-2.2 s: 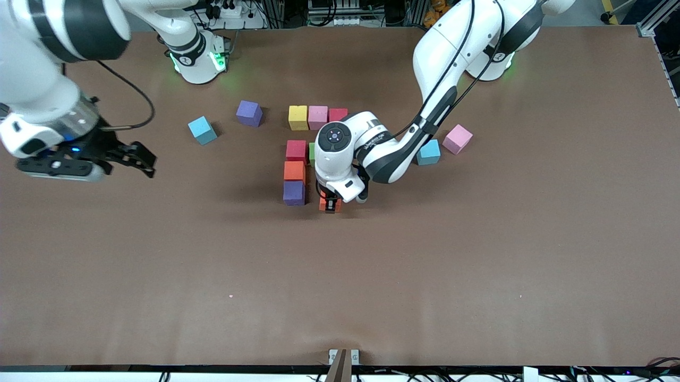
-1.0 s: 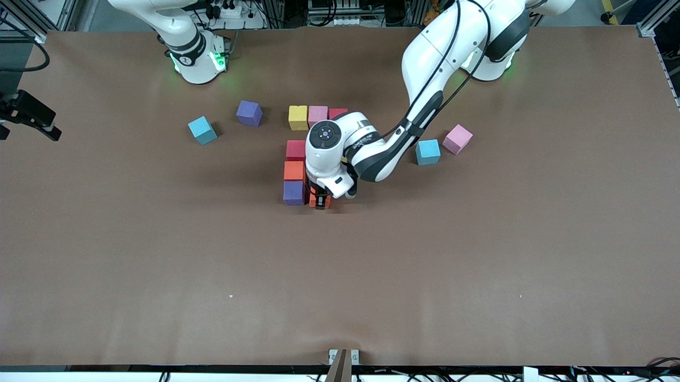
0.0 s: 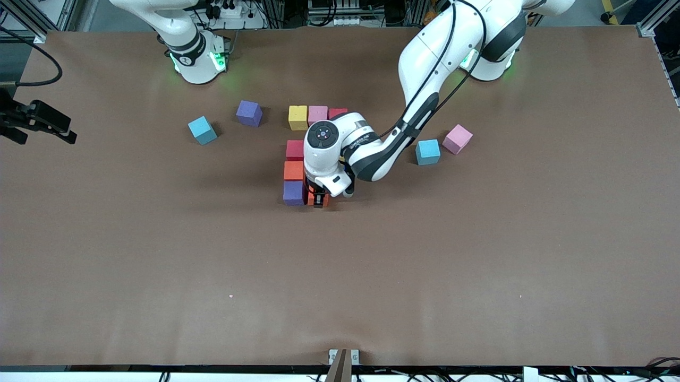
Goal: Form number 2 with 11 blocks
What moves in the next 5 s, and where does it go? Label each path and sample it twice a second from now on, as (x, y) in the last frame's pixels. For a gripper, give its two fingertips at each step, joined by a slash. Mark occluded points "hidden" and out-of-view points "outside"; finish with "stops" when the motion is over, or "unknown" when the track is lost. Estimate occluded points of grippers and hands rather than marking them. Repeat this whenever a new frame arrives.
robot's left gripper: (318, 203)/(319, 187) (318, 206)/(319, 185) (317, 208)/(318, 183) (320, 206)/(321, 180) (333, 202)/(334, 174) (377, 192)/(376, 164) (412, 176)/(408, 149) (425, 169)/(420, 143) (426, 161)/(421, 136) (430, 163)/(425, 138) (433, 166)/(427, 141)
robot's right gripper: (28, 140)/(74, 140) (38, 143)/(83, 142) (37, 140)/(81, 137) (37, 141)/(82, 137) (33, 140)/(79, 137) (25, 139)/(72, 136) (24, 139)/(71, 136) (10, 138)/(56, 137) stops

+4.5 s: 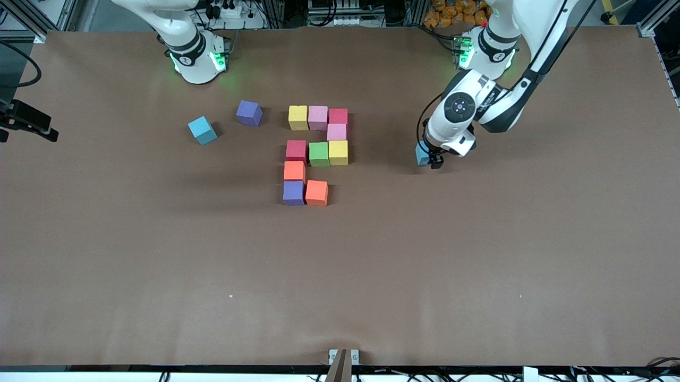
light blue block: (427, 152) (423, 155) (420, 159) (415, 163) (392, 177) (368, 190) (351, 195) (342, 194) stops
robot's left gripper: (430, 163)/(425, 138) (433, 166)/(427, 141) (431, 162)/(427, 147) (418, 170)/(415, 154) (385, 184)/(385, 168) (364, 199)/(364, 184) (353, 203)/(353, 188) (343, 199)/(343, 184) (340, 200)/(340, 185) (339, 201)/(339, 185) (339, 206)/(338, 180)

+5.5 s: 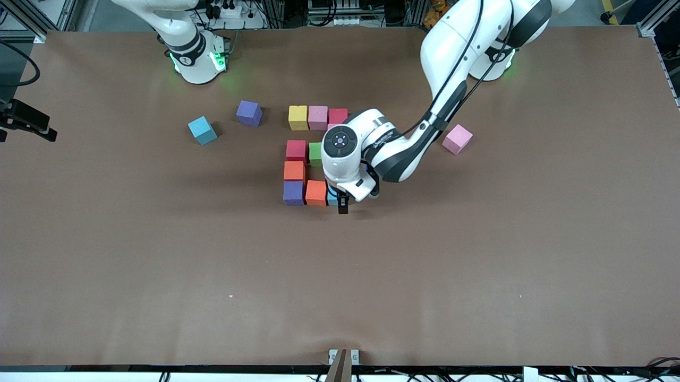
robot's left gripper: (343, 208)/(342, 181) (354, 206)/(353, 177) (414, 227)/(414, 194) (454, 220)/(460, 186) (466, 188)/(480, 155) (506, 169)/(533, 144) (544, 158)/(585, 148) (557, 129)/(604, 128) (576, 119)/(624, 119) (567, 119)/(615, 120) (566, 120)/(614, 120)

